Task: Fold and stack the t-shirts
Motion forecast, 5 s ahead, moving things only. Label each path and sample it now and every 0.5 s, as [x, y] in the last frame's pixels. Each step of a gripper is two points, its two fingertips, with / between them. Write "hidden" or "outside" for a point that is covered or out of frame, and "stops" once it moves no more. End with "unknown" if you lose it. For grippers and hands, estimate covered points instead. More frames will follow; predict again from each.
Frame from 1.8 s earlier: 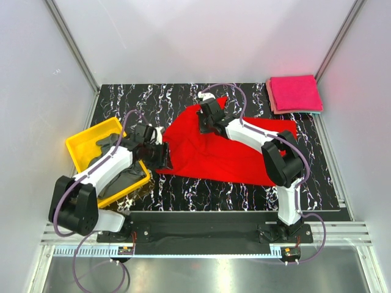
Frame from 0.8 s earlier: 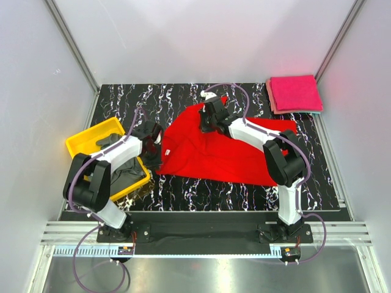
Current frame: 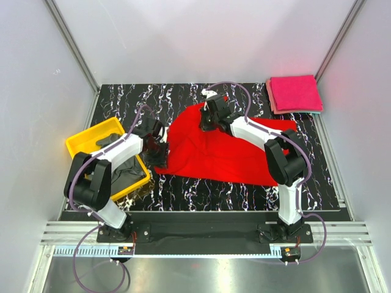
robot's left gripper: [162, 167]/[167, 167] [158, 165]/[158, 165] [156, 167]/[156, 167] [158, 155]/[164, 154] [145, 146]/[151, 143] [144, 145]/[150, 142] [156, 153]/[162, 150] [164, 162]/[171, 159] [159, 164]/[167, 161] [161, 160]/[168, 157] [164, 159]/[172, 156]
robot's right gripper: [201, 127]/[201, 127] [203, 125]/[203, 125] [202, 125]/[202, 125] [203, 127]/[209, 126] [186, 143]/[191, 140] [192, 140]/[193, 140] [195, 135]/[195, 135] [210, 133]/[210, 133] [218, 136]/[218, 136] [203, 127]/[210, 126] [193, 130]/[199, 127]

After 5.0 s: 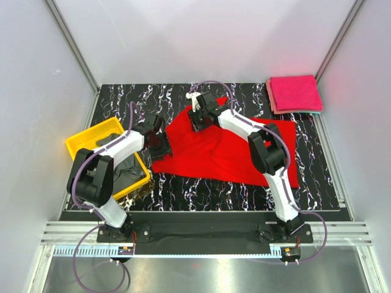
robot's left gripper: [164, 159]/[172, 156] [162, 161]/[170, 158] [162, 162]/[170, 159] [162, 163]/[169, 160] [161, 163]/[169, 160] [172, 144]/[181, 140] [185, 166]/[194, 163] [183, 166]/[192, 163] [183, 166]/[193, 163] [179, 165]/[190, 162] [168, 163]/[179, 160]
robot's right gripper: [193, 130]/[199, 127] [194, 126]/[199, 122] [195, 127]/[199, 124] [198, 122]/[198, 122] [199, 120]/[201, 119] [212, 106]/[221, 106] [222, 130]/[227, 132] [220, 134]/[223, 135] [221, 133]/[221, 133] [224, 127]/[228, 128] [264, 154]/[265, 155]

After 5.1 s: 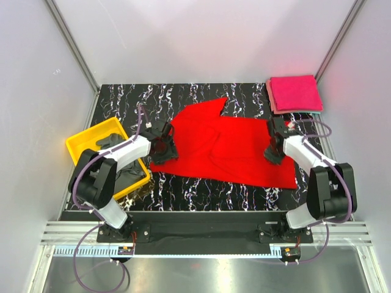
robot's left gripper: [165, 163]/[176, 159] [163, 165]/[174, 161] [159, 162]/[170, 158] [161, 108]/[171, 104] [175, 105]/[183, 102] [184, 106]/[192, 103] [191, 103]/[191, 103] [191, 101]/[191, 101] [186, 104]/[191, 102] [184, 106]/[191, 104] [190, 108]/[190, 108]
robot's right gripper: [270, 161]/[271, 162] [286, 170]/[286, 171] [285, 166]/[287, 169] [277, 127]/[287, 136] [284, 120]/[294, 127] [288, 120]/[296, 128] [293, 125]/[299, 130] [293, 121]/[299, 125] [293, 122]/[295, 123] stops

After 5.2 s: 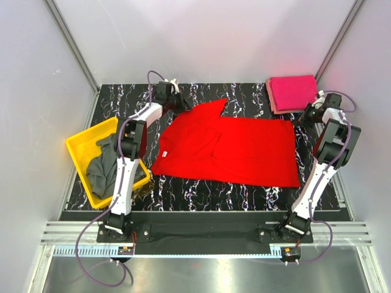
red t-shirt: [226, 147] [226, 146] [226, 147] [226, 147] [226, 147] [226, 147] [227, 147] [227, 149] [227, 153] [226, 157] [226, 157]
robot's left gripper: [190, 109]/[190, 109] [189, 96]/[189, 96] [186, 106]/[186, 106] [186, 106]/[186, 106] [188, 104]/[188, 104] [188, 104]/[188, 104] [184, 107]/[184, 107] [178, 114]/[178, 114] [174, 125]/[174, 125] [173, 139]/[174, 139] [171, 138]/[179, 137]
robot's right gripper: [292, 123]/[292, 123] [296, 119]/[296, 119] [299, 116]/[301, 118] [292, 119]/[297, 123] [291, 121]/[294, 124] [292, 123]/[292, 123] [297, 123]/[297, 123] [301, 127]/[301, 127] [303, 130]/[303, 130] [299, 142]/[300, 142] [296, 141]/[300, 146]

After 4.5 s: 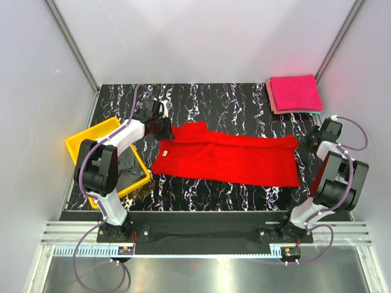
robot's left gripper: [173, 139]/[174, 139] [171, 138]/[179, 137] [179, 127]/[188, 126] [183, 126]/[190, 126] [187, 128]/[187, 128] [189, 129]/[189, 129] [186, 139]/[186, 139] [183, 142]/[183, 142] [181, 145]/[181, 145] stops
robot's right gripper: [299, 142]/[300, 142] [296, 141]/[300, 145] [271, 130]/[275, 133] [273, 131]/[278, 134] [284, 132]/[290, 136] [300, 139]/[305, 144] [298, 143]/[302, 148] stops

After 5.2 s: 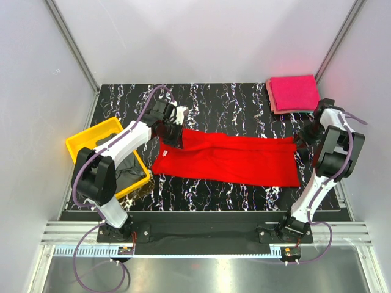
robot's left gripper: [183, 147]/[183, 147] [183, 147]/[183, 147] [181, 147]/[181, 147] [176, 148]/[176, 148] [167, 154]/[176, 156] [185, 137]/[194, 138] [172, 152]/[182, 153] [173, 138]/[184, 138] [170, 140]/[180, 139] [168, 138]/[178, 136] [168, 125]/[178, 123]
robot's right gripper: [295, 143]/[298, 148] [293, 148]/[295, 151] [295, 152]/[295, 152] [298, 153]/[298, 153] [294, 149]/[297, 153] [277, 143]/[282, 147] [282, 159]/[282, 159] [283, 151]/[287, 154] [287, 148]/[290, 150] [287, 136]/[292, 140] [293, 146]/[294, 146]

